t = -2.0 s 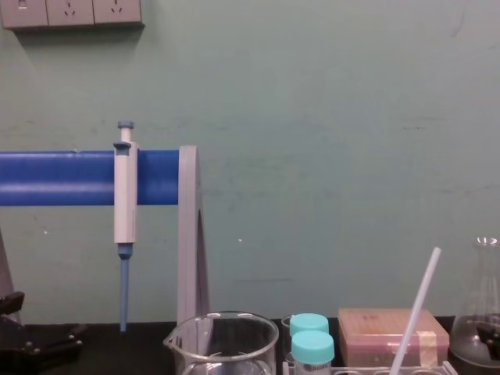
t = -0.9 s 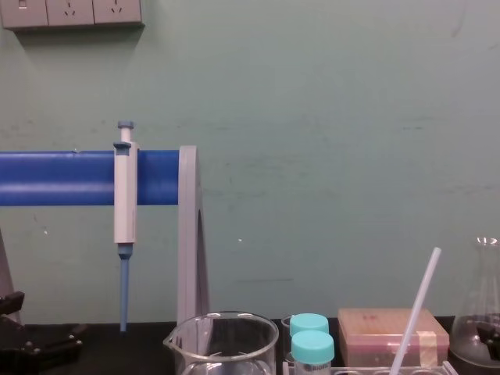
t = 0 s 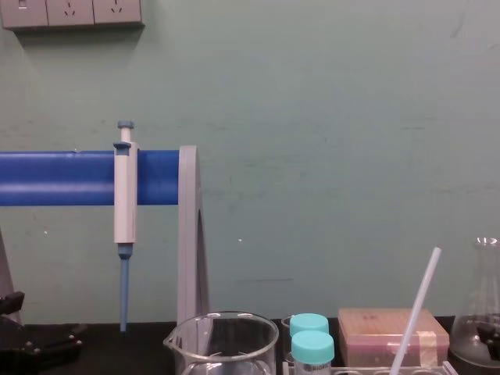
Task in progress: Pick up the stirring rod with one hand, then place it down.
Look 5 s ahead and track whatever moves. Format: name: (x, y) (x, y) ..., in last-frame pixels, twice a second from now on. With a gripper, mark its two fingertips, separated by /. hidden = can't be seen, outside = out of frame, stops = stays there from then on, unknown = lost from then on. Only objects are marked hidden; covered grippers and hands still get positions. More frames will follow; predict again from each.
right black gripper: (480, 332)/(498, 308) (479, 316)/(498, 292) (450, 296)/(498, 273) (430, 275)/(487, 252) (413, 267)/(468, 252) (396, 273)/(447, 262) (384, 284)/(434, 272) (385, 284)/(434, 273) (387, 283)/(431, 274) (399, 280)/(420, 275) (406, 280)/(416, 277)

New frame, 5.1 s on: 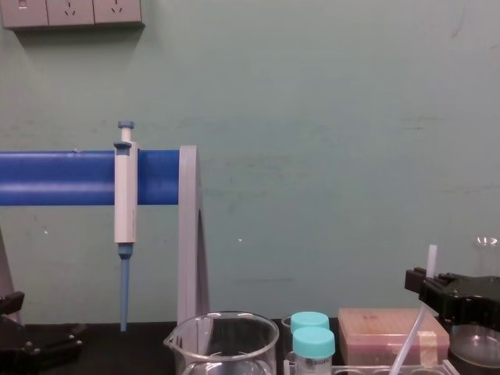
white stirring rod: (410, 337) (410, 337) (410, 308) (408, 260) (415, 221) (437, 232) (445, 253) stops
right black gripper: (408, 280)/(416, 277) (408, 280)/(416, 277) (405, 244)/(414, 242) (402, 194)/(412, 191) (408, 158)/(418, 156) (423, 171)/(433, 168) (427, 190)/(435, 188) stops

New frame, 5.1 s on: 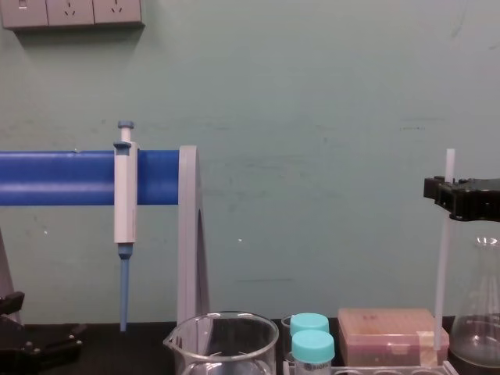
white stirring rod: (445, 250) (445, 250) (445, 250) (445, 250) (445, 250) (441, 247) (421, 239) (395, 239) (389, 246) (383, 253) (386, 262)
right black gripper: (427, 187)/(435, 185) (427, 187)/(435, 185) (427, 187)/(435, 185) (427, 187)/(435, 185) (427, 187)/(435, 185) (423, 185)/(432, 182) (402, 177)/(411, 175) (375, 175)/(384, 172) (368, 181)/(377, 178) (360, 187)/(369, 184) (363, 194)/(372, 191)

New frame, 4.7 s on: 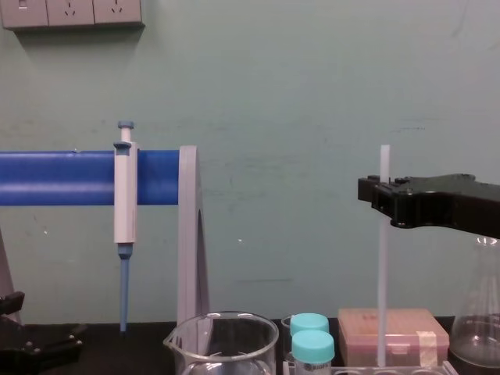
white stirring rod: (383, 256) (388, 265) (388, 277) (389, 292) (389, 307) (389, 320) (389, 325) (387, 327) (378, 335) (372, 340) (372, 340)
right black gripper: (360, 189)/(370, 186) (364, 197)/(374, 194) (364, 209)/(373, 206) (363, 226)/(372, 223) (362, 242)/(371, 239) (361, 256)/(370, 252) (362, 261)/(370, 258) (359, 262)/(372, 257) (347, 265)/(379, 253) (337, 267)/(387, 250) (340, 265)/(395, 246)

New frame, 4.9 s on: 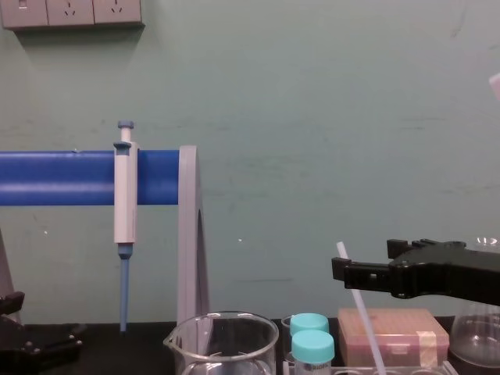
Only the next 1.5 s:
right black gripper: (335, 268)/(390, 249) (358, 253)/(415, 236) (420, 262)/(483, 248) (447, 286)/(498, 273)

